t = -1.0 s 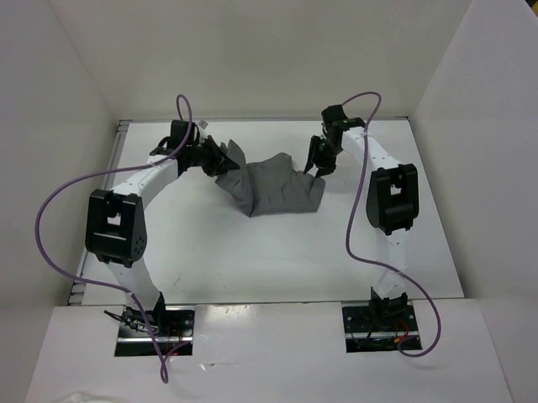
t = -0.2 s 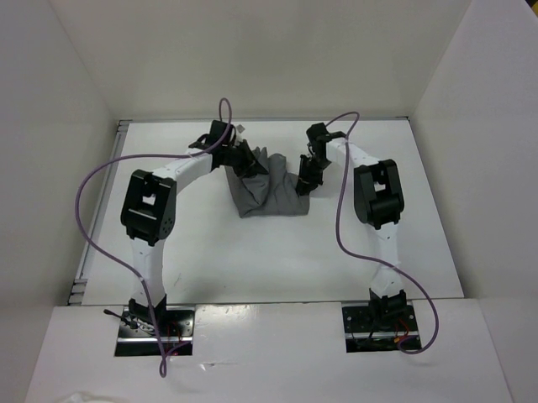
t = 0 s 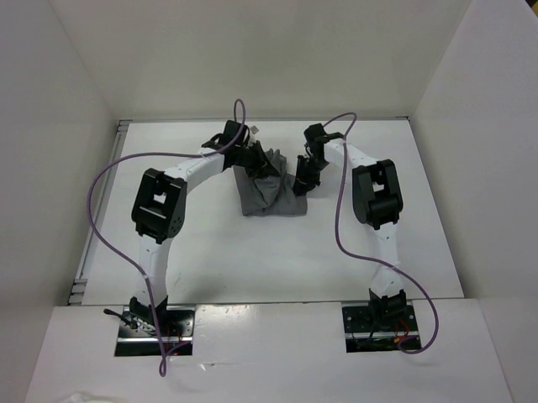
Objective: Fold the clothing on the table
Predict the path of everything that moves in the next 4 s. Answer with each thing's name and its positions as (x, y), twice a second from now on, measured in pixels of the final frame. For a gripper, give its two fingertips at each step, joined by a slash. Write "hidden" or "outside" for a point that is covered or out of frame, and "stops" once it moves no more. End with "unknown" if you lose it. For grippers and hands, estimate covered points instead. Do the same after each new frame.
gray garment: (268, 187) (269, 185) (275, 190) (281, 196) (289, 202) (297, 209) (286, 191) (280, 180) (278, 180)
robot's left gripper: (279, 175)/(279, 175) (291, 168)/(303, 157) (254, 139)/(255, 138) (243, 173)/(243, 173) (238, 176)/(241, 173) (268, 187)/(268, 187) (250, 180)/(250, 180) (232, 171)/(232, 171) (232, 176)/(232, 176)
robot's right gripper: (293, 193)/(296, 195) (296, 195)/(299, 196) (301, 155)/(310, 159) (285, 200)/(285, 200) (306, 190)/(309, 191) (316, 219)/(320, 220) (299, 195)/(303, 196) (300, 173)/(301, 173) (301, 207)/(301, 207)

